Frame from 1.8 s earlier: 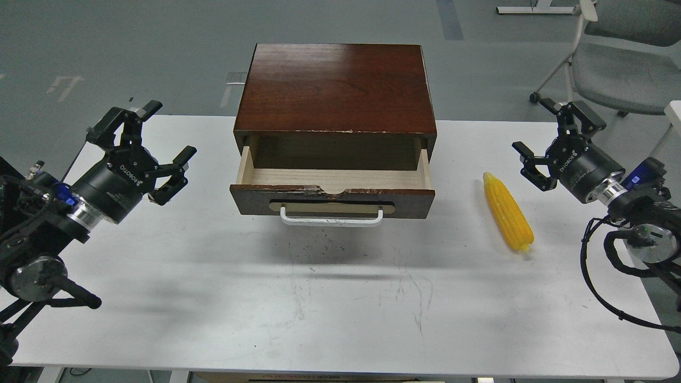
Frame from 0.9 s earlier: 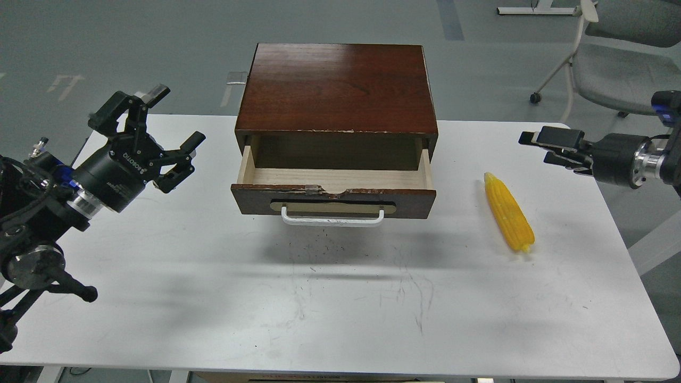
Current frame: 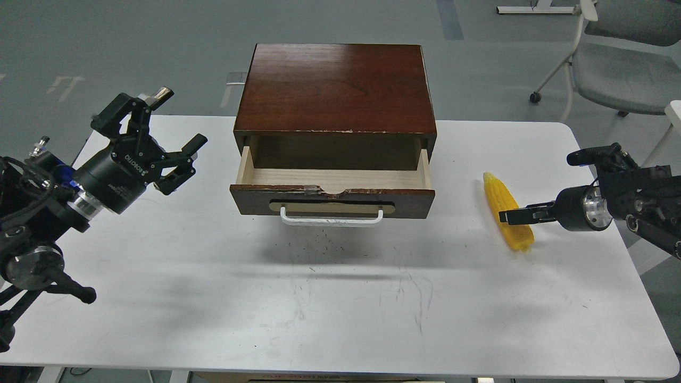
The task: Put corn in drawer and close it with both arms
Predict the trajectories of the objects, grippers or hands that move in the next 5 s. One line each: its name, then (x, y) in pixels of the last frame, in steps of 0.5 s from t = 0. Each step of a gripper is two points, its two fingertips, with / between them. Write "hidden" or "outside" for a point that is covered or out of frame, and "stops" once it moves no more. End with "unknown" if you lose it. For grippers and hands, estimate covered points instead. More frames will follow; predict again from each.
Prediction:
yellow corn cob: (509, 212) (502, 131) (414, 76) (349, 124) (340, 154) (347, 163) (354, 168) stops
robot's left gripper: (168, 89)/(201, 131) (166, 87)/(200, 130) (163, 83)/(197, 127) (160, 81)/(194, 125) (160, 82)/(194, 126) (160, 82)/(194, 126) (159, 82)/(194, 125) (163, 83)/(197, 127) (177, 94)/(205, 136) (286, 100)/(279, 110) (366, 254)/(353, 228)
robot's right gripper: (509, 216)/(525, 214) (511, 186)/(515, 185) (440, 59)/(445, 57) (363, 141)/(365, 135) (360, 166)/(365, 149) (355, 178)/(365, 143) (307, 98)/(337, 68) (456, 3)/(459, 44) (524, 75)/(502, 116) (523, 87)/(501, 127) (524, 88)/(502, 128)

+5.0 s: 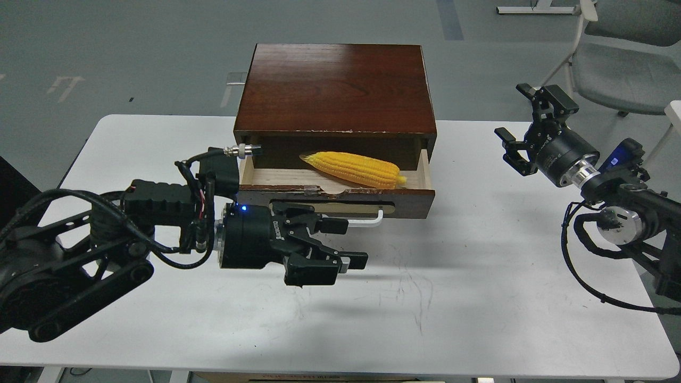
yellow corn cob: (355, 169) (355, 169) (355, 169) (354, 165) (353, 161) (353, 150) (353, 141) hidden hidden hidden hidden
wooden drawer with white handle: (333, 179) (333, 179) (333, 179) (333, 175) (332, 171) (333, 159) (334, 149) (335, 140) (335, 136) stops
robot's left gripper: (366, 256)/(353, 231) (347, 261)/(347, 261) (327, 234)/(327, 234) (323, 229)/(323, 229) (316, 221)/(316, 221) (308, 208)/(308, 208) (307, 191)/(307, 191) (307, 180)/(307, 180) (306, 170)/(306, 170) stops
robot's right gripper: (524, 88)/(502, 128) (525, 91)/(503, 131) (523, 93)/(502, 133) (524, 96)/(503, 136) (525, 99)/(504, 139) (526, 102)/(505, 141) (527, 106)/(506, 145) (531, 106)/(510, 145) (540, 105)/(518, 144) stops

